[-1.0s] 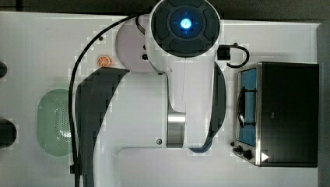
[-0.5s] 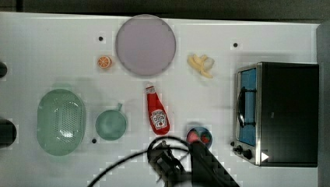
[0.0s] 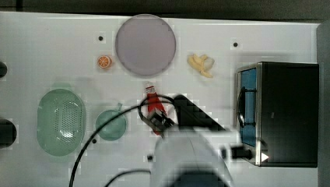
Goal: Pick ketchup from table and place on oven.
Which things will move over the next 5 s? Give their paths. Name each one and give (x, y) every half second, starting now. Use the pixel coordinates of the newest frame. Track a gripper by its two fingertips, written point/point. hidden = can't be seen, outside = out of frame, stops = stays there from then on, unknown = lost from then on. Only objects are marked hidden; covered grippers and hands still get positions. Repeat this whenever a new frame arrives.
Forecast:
red ketchup bottle: (157, 112) (157, 112) (157, 112) (158, 113) (156, 112) (156, 110) (164, 109) (208, 103) (277, 115) (303, 119) (297, 115)
gripper: (193, 144)/(164, 120) (180, 133)/(155, 125) (175, 116)/(152, 116) (174, 116)/(153, 117) (163, 117)/(149, 119) (167, 115)/(150, 117) (175, 123)/(153, 125) (223, 114)/(198, 111) (295, 129)/(274, 118) (317, 136)/(299, 123) (303, 124)/(286, 112)

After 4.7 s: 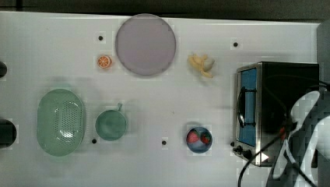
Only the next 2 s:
red ketchup bottle: (301, 116) (294, 113) (288, 111) (288, 111) hidden
gripper: (313, 131)/(297, 120) (303, 125)/(281, 110) (308, 118)/(285, 103) outside/(309, 105) (290, 108)/(262, 82)

